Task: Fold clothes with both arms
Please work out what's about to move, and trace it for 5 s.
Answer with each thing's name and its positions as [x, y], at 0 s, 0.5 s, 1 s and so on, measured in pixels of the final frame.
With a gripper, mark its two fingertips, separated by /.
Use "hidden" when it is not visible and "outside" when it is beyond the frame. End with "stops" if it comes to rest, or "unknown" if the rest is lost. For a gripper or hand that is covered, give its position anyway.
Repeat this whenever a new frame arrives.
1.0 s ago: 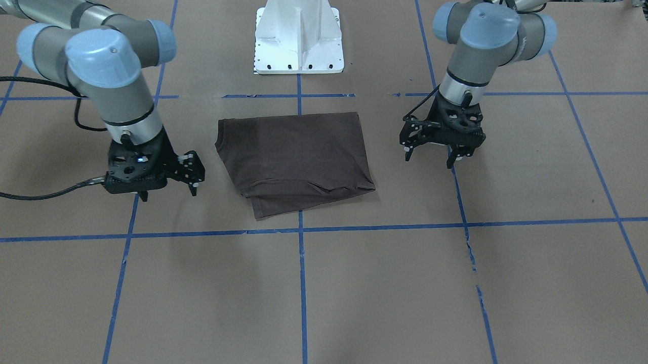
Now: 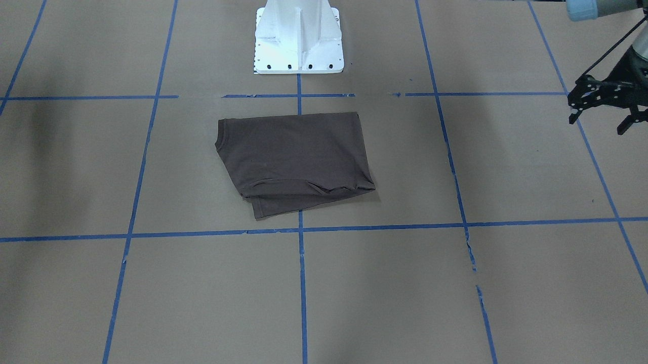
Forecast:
robot's left gripper: [616, 132]/[572, 123] outside/[639, 116] outside outside outside outside outside outside stops

